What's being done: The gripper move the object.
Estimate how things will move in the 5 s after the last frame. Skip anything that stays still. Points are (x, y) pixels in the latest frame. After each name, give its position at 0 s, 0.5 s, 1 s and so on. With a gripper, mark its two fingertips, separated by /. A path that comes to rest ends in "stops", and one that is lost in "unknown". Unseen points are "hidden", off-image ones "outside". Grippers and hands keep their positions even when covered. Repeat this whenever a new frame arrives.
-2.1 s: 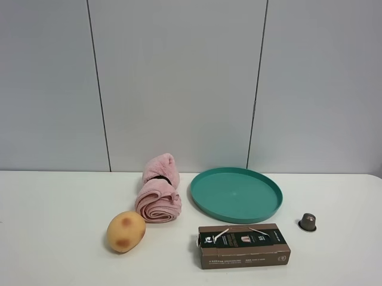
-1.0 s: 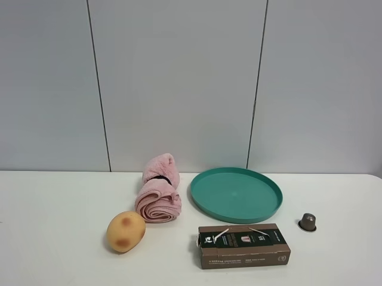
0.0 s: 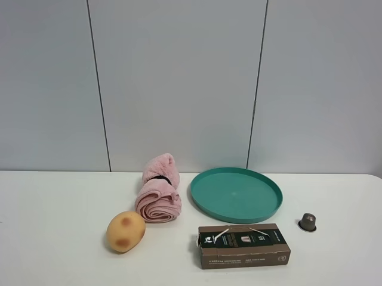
yellow potato with brown spots: (126, 231) (126, 231) (126, 231) (126, 231) (126, 231) (126, 231) (126, 231) (126, 232) (126, 232) (125, 233) (140, 180)
black robot gripper: outside outside outside (47, 141)/(88, 149) (94, 185)/(131, 200) (104, 204)/(141, 219) (110, 214)/(145, 230) (114, 220)/(145, 235) (115, 222)/(141, 236) (116, 225)/(137, 238) (131, 172)/(152, 185)

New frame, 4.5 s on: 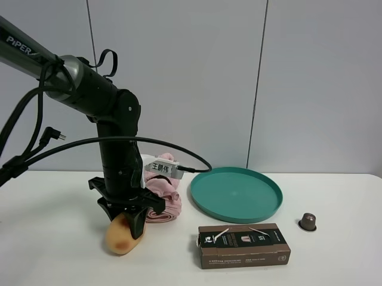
yellow potato with brown spots: (125, 233) (141, 177) (156, 122) (224, 106) (281, 147) (305, 188) (318, 226) (324, 227) (323, 236) (322, 241) (324, 240)
black robot gripper: (116, 225)/(137, 238) (132, 170)/(153, 183) (147, 115)/(169, 128) (213, 101)/(238, 112) (269, 142)/(296, 154) (293, 182)/(320, 194) (306, 218)/(334, 231) (311, 218)/(339, 232) (311, 226)/(342, 240) (308, 231)/(346, 251) (281, 182)/(323, 199)

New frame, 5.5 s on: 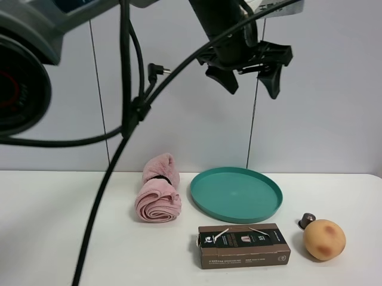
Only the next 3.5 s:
black robot gripper: (234, 94)/(275, 98) (132, 100)/(168, 107) (0, 80)/(42, 86) outside outside outside outside outside

